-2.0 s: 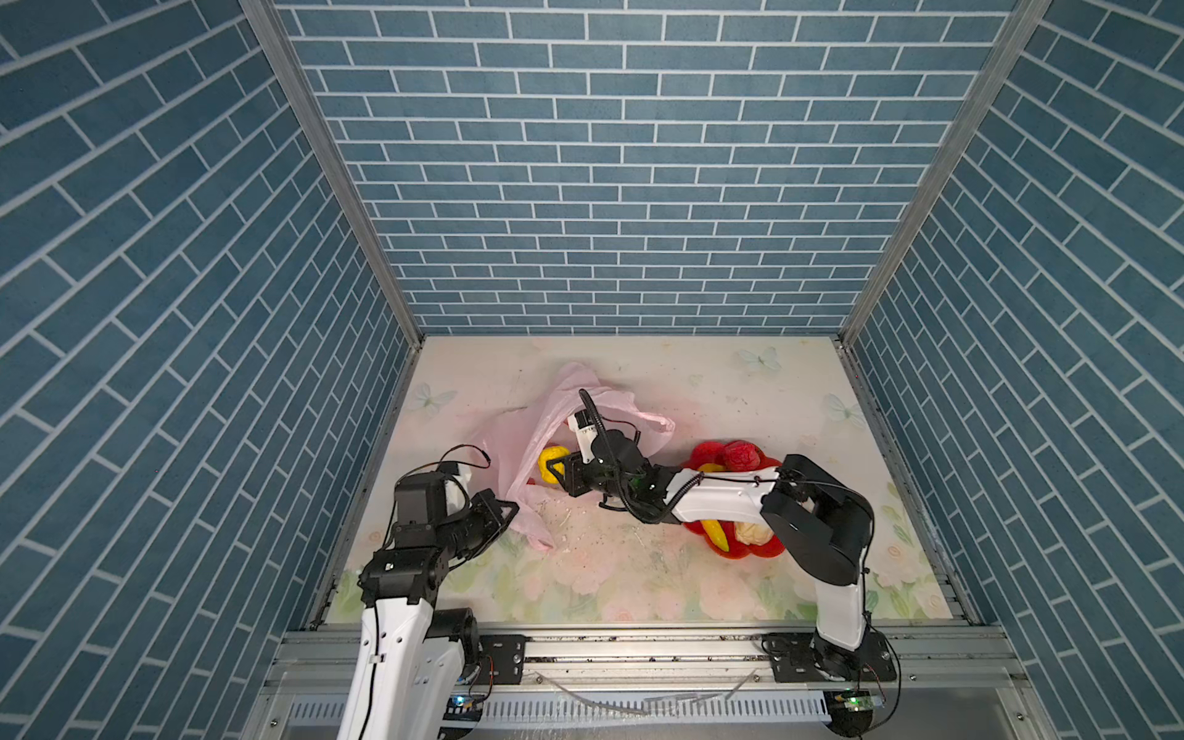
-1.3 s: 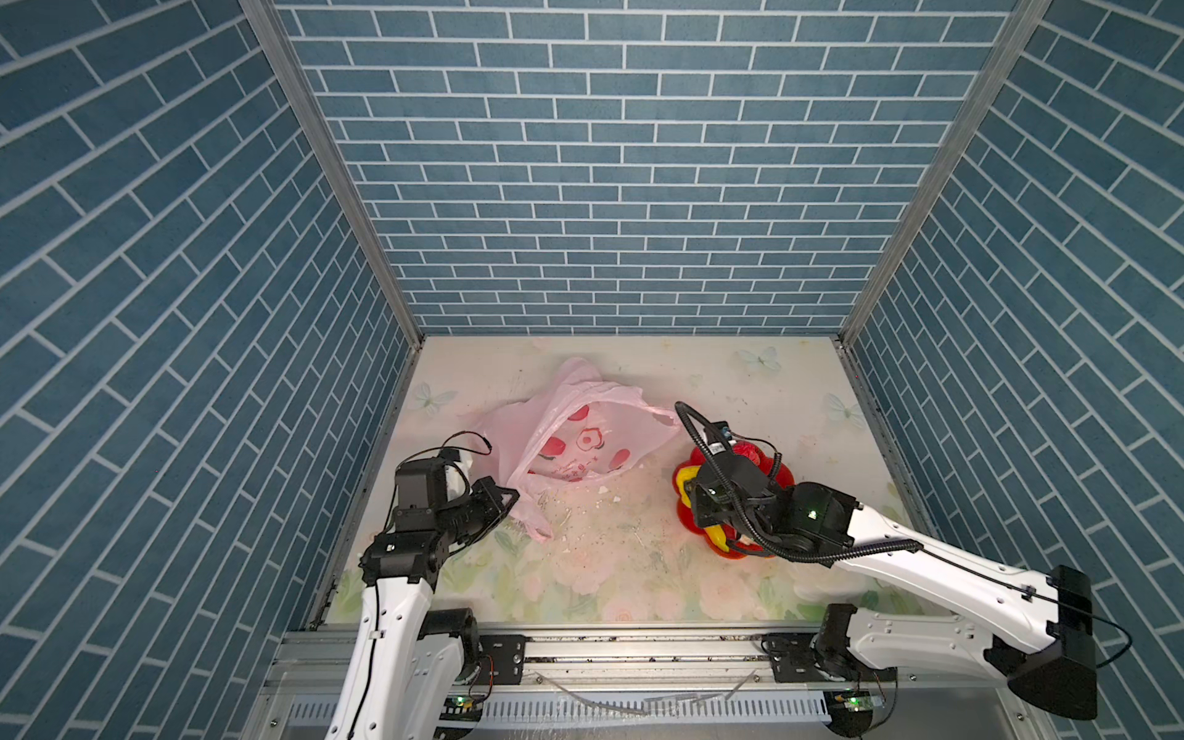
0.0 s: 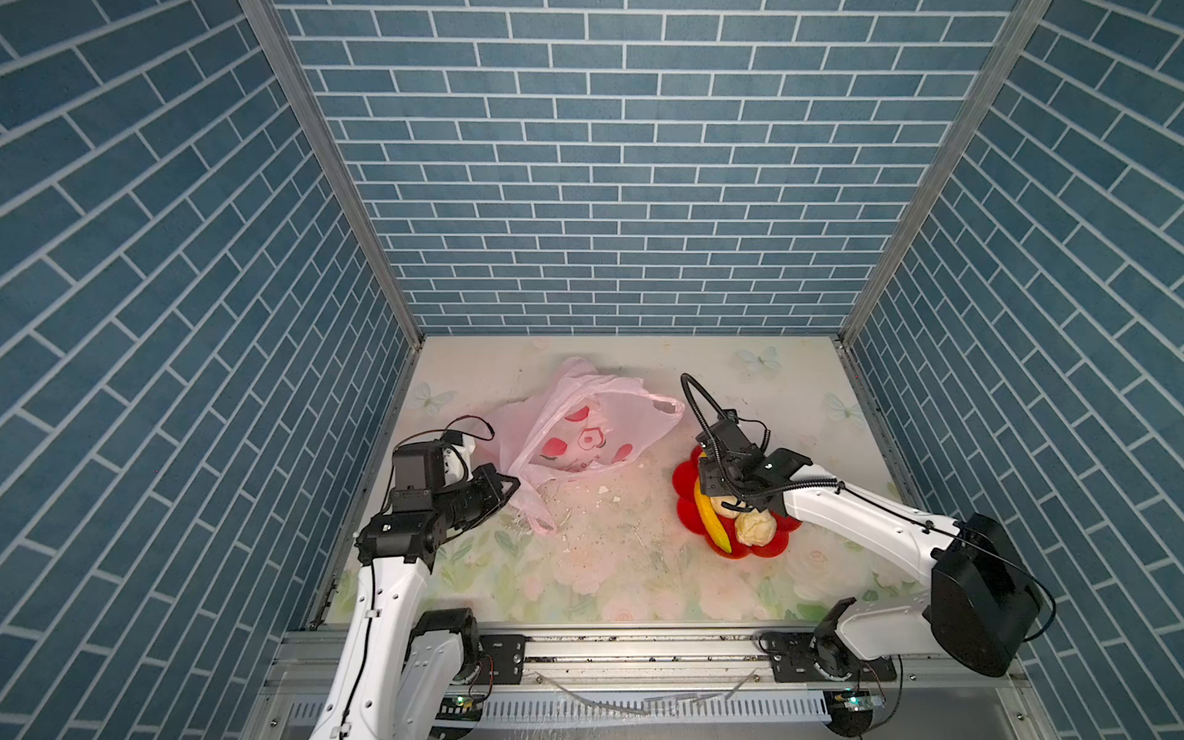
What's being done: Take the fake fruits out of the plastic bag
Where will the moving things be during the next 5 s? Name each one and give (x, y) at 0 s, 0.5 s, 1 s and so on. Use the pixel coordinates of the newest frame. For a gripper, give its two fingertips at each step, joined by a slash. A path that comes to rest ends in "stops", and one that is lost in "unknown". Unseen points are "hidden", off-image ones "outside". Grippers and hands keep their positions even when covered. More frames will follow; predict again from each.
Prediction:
pink plastic bag: (575, 431) (579, 413) (580, 402) (587, 403) (589, 416) (587, 438) (585, 459) (584, 470) (583, 472) (582, 477) (579, 485)
robot's left gripper: (518, 482)/(519, 481) (510, 452)/(510, 452) (534, 432)/(534, 432) (547, 423)/(547, 423) (551, 432)/(551, 432) (518, 513)/(547, 509) (490, 496)/(537, 492) (542, 478)/(588, 499) (559, 477)/(587, 496) (565, 472)/(568, 474) (568, 452)/(571, 453)
robot's right gripper: (707, 471)/(739, 470) (715, 469)/(752, 467) (723, 461)/(761, 458) (708, 452)/(745, 449) (702, 446)/(735, 441) (639, 450)/(662, 443) (630, 451)/(653, 445) (692, 463)/(715, 462) (681, 478)/(705, 476) (659, 494)/(680, 489) (604, 481)/(624, 473)

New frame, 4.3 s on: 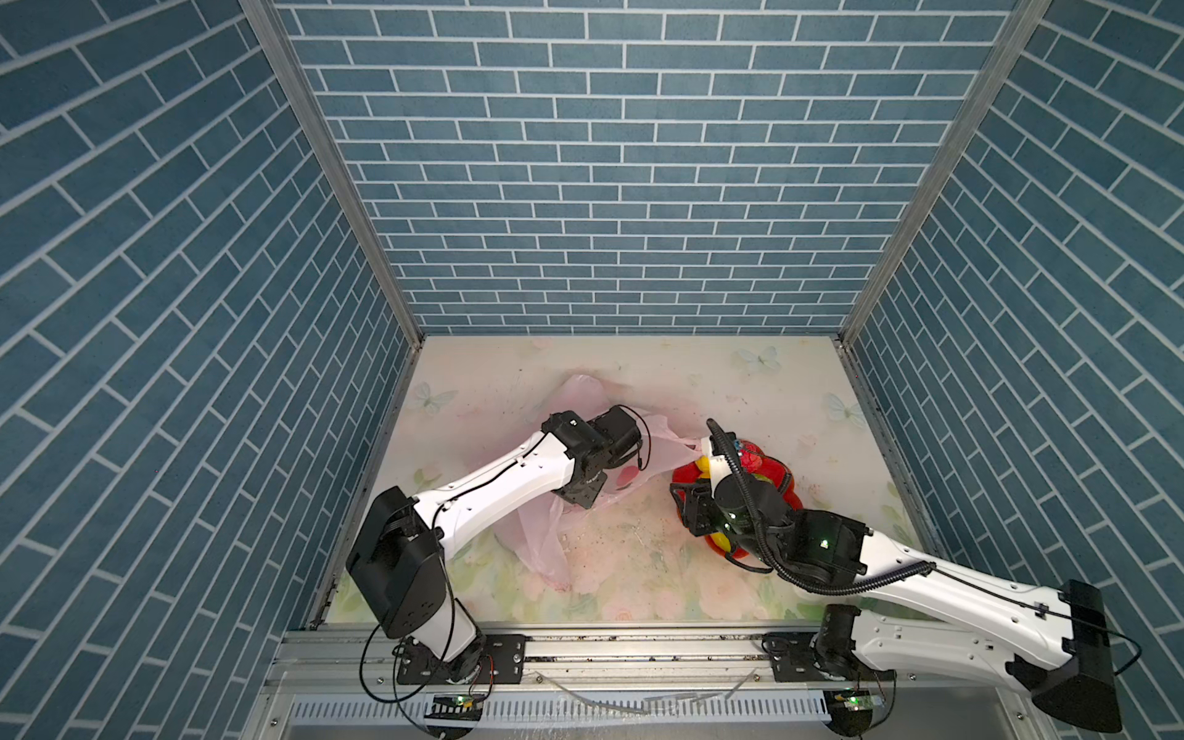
pink plastic bag: (583, 474) (580, 482) (577, 489) (574, 496) stops
robot's left gripper: (562, 483)/(567, 486) (572, 451)/(576, 452) (553, 455)/(556, 457) (533, 440)/(537, 441) (528, 432)/(532, 432) (542, 466)/(545, 466) (543, 470)/(546, 470) (548, 477)/(551, 478) (555, 491)/(557, 492) stops
robot's right gripper: (671, 488)/(694, 484) (622, 490)/(643, 482) (584, 477)/(600, 470) (579, 504)/(592, 495) (580, 515)/(595, 505) (550, 479)/(579, 465) (547, 472)/(578, 458) (545, 459)/(576, 451) (544, 461)/(574, 454) (545, 453)/(572, 449) (549, 445)/(572, 444)

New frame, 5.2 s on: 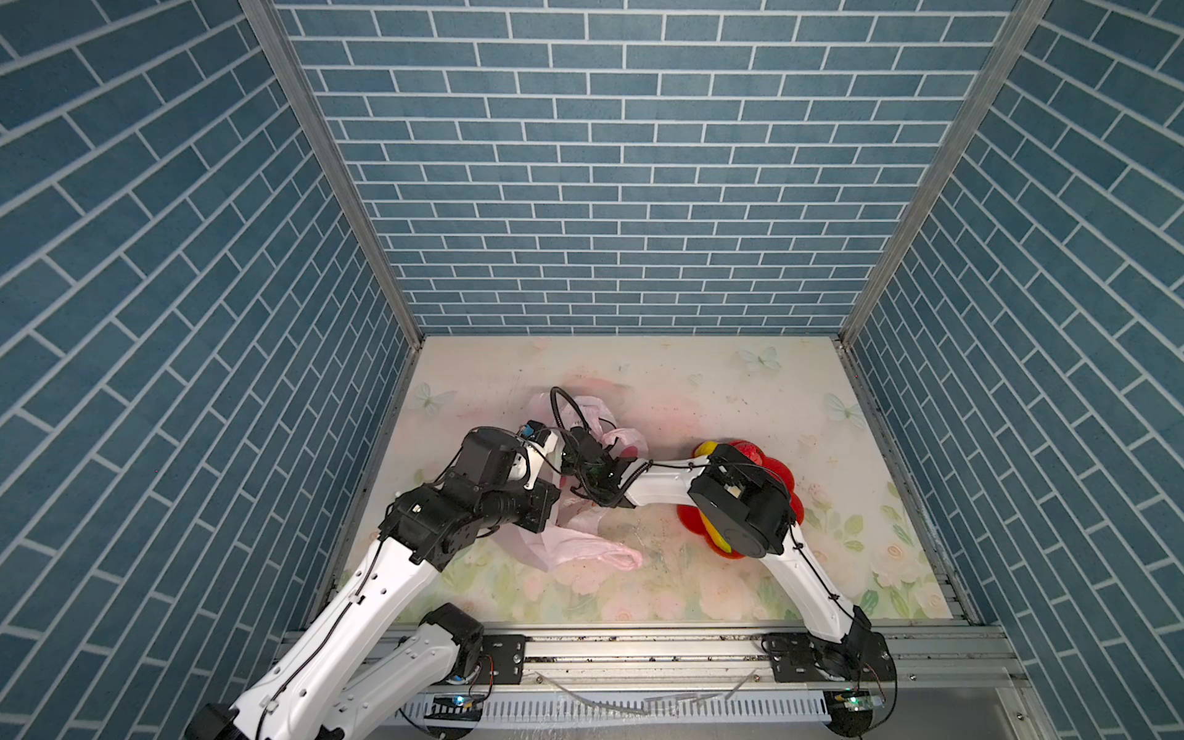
pink plastic bag: (568, 490) (571, 483) (575, 475) (576, 467) (576, 469) (573, 485) (573, 492) (577, 488) (578, 485) (576, 485) (571, 491)
fake orange: hidden hidden (575, 438) (573, 436) (572, 438) (574, 445) (575, 449) (574, 450) (572, 455) (566, 460) (568, 466)
robot's left gripper: (558, 494)/(559, 494) (555, 490)/(557, 491) (547, 478)/(549, 479) (523, 466)/(526, 466) (501, 459)/(528, 459) (515, 445)/(550, 443) (574, 482)/(597, 477) (547, 503)/(572, 498) (519, 513)/(545, 503) (504, 499)/(533, 485) (509, 489)/(541, 471)
robot's right gripper: (550, 444)/(572, 443) (559, 451)/(580, 449) (562, 446)/(583, 443) (561, 445)/(582, 442) (558, 448)/(578, 443) (562, 463)/(582, 457) (558, 464)/(578, 457) (558, 463)/(578, 457) (559, 464)/(578, 458) (558, 471)/(578, 464) (559, 480)/(577, 472)

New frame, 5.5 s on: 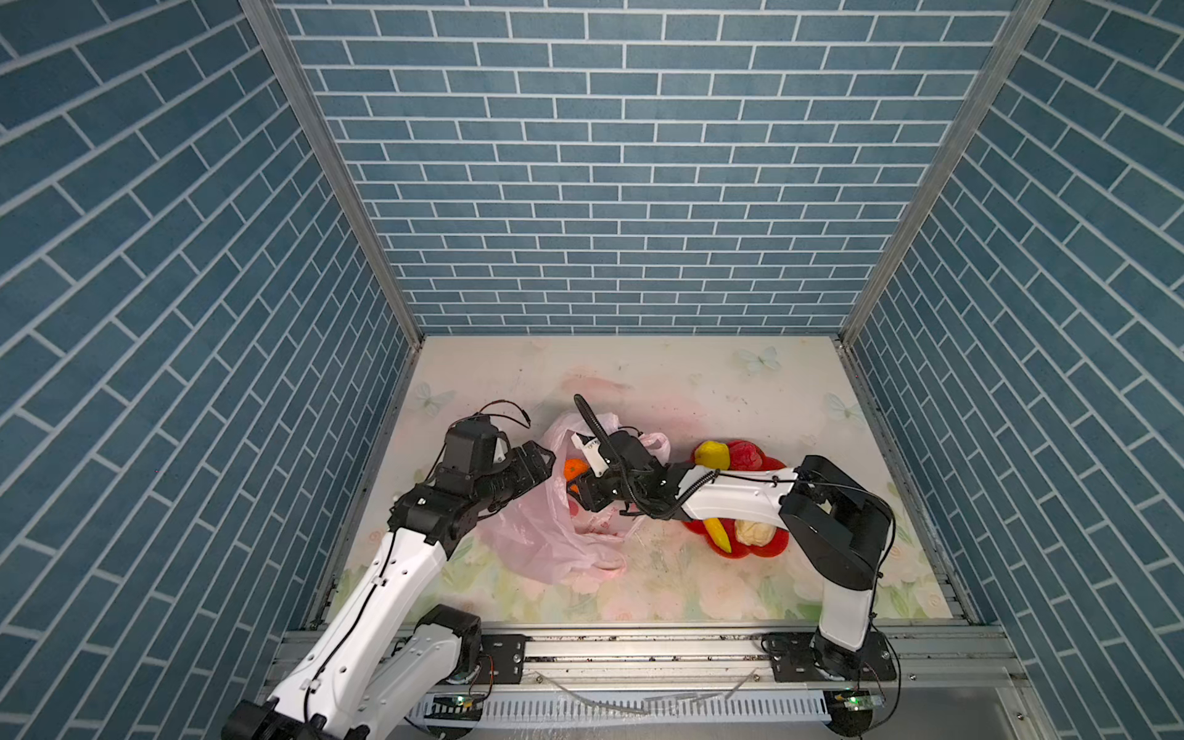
robot's left gripper: (523, 476)/(553, 456) (540, 475)/(559, 457) (545, 497)/(564, 488) (522, 469)/(525, 468) (479, 461)/(485, 461) (464, 462)/(492, 458) (572, 450)/(595, 445) (585, 465)/(594, 463) (569, 484)/(581, 482) (547, 490)/(567, 484) (539, 494)/(562, 479)

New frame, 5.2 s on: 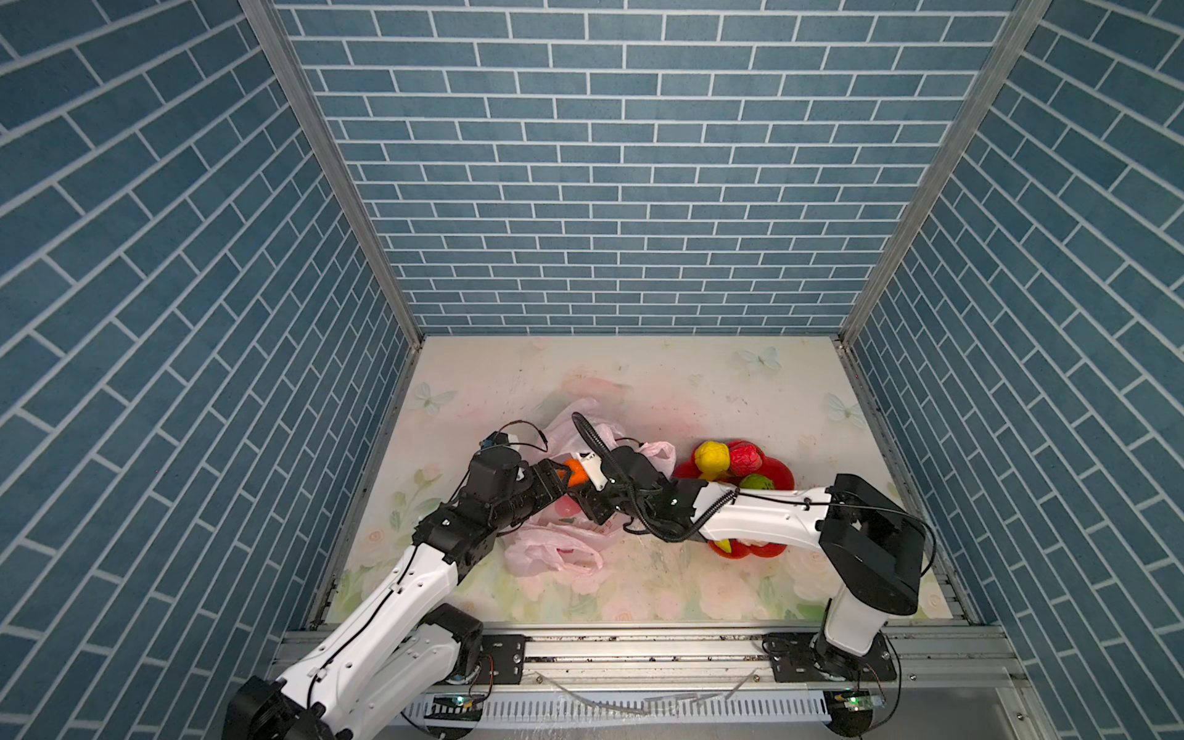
pink plastic bag: (577, 490) (577, 487) (577, 483) (575, 483) (572, 479) (566, 468) (566, 457) stops
fake orange: (577, 472) (575, 475) (574, 477) (572, 477) (564, 475) (553, 467) (553, 464) (553, 466) (552, 468) (550, 470) (560, 477)
robot's left gripper: (545, 487)/(569, 469) (555, 480)/(575, 464) (558, 482)/(580, 465) (560, 481)/(577, 467) (552, 479)/(568, 465) (542, 472)/(557, 458) (545, 466)/(559, 452) (552, 465)/(564, 451) (551, 469)/(564, 456) (549, 473)/(562, 461) (537, 465)/(561, 445)
robot's right gripper: (567, 492)/(585, 475) (565, 494)/(583, 477) (564, 492)/(582, 475) (562, 492)/(579, 474) (556, 491)/(577, 470) (565, 500)/(597, 468) (553, 487)/(583, 456) (546, 488)/(572, 458) (545, 486)/(572, 455) (551, 479)/(560, 469) (554, 483)/(565, 469)

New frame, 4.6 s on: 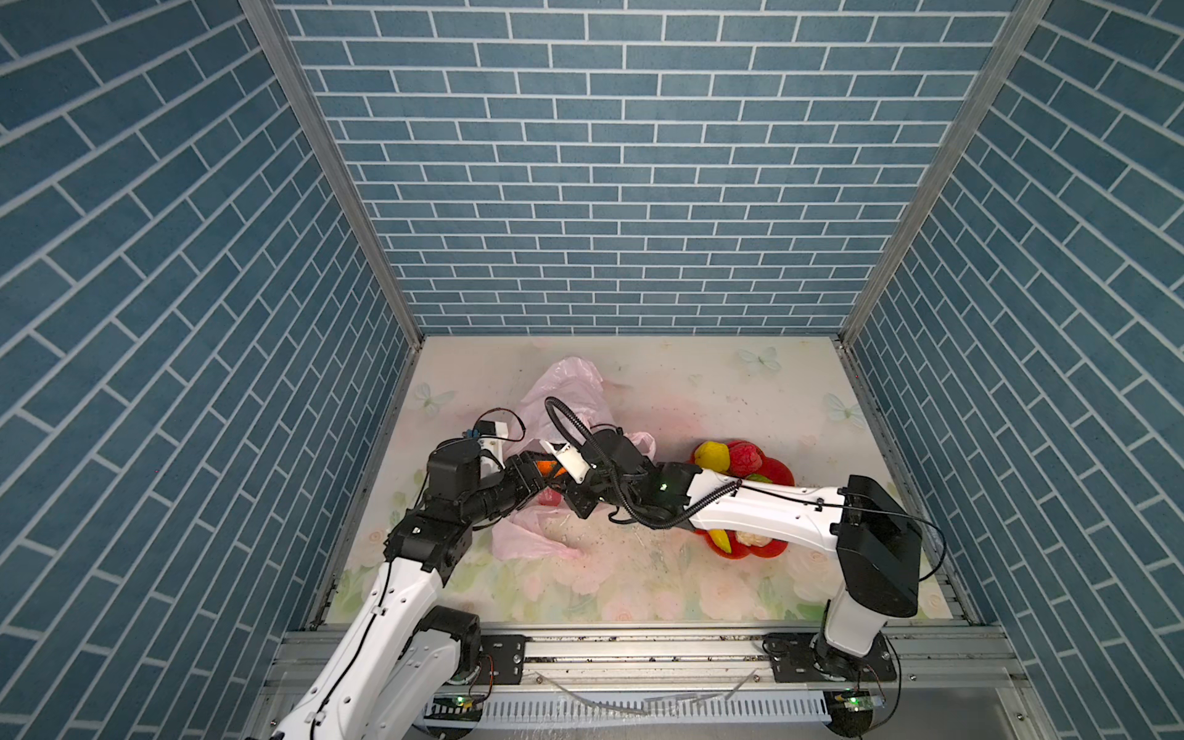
pink plastic bag: (561, 457) (561, 448) (556, 436) (531, 411) (513, 396) (497, 424) (512, 457) (532, 478) (534, 477) (537, 454) (553, 417)
fake orange: (549, 470) (563, 479) (571, 488) (554, 488) (534, 476) (547, 449) (557, 454) (559, 469) (555, 480) (551, 491) (547, 497)
robot's left gripper: (549, 473)/(562, 461) (529, 457)/(555, 437) (518, 437)/(546, 416) (515, 425)/(541, 406) (513, 424)/(536, 405) (515, 469)/(537, 443) (517, 471)/(537, 439) (527, 435)/(546, 409) (535, 402)/(541, 395) (535, 376)/(537, 372) (538, 342)/(540, 339)
robot's right gripper: (551, 480)/(560, 469) (557, 485)/(568, 472) (573, 510)/(582, 495) (554, 509)/(564, 496) (522, 491)/(535, 484) (538, 463)/(550, 458) (549, 470)/(560, 464) (553, 487)/(564, 480) (548, 501)/(559, 494) (546, 514)/(557, 507) (542, 520)/(554, 512)

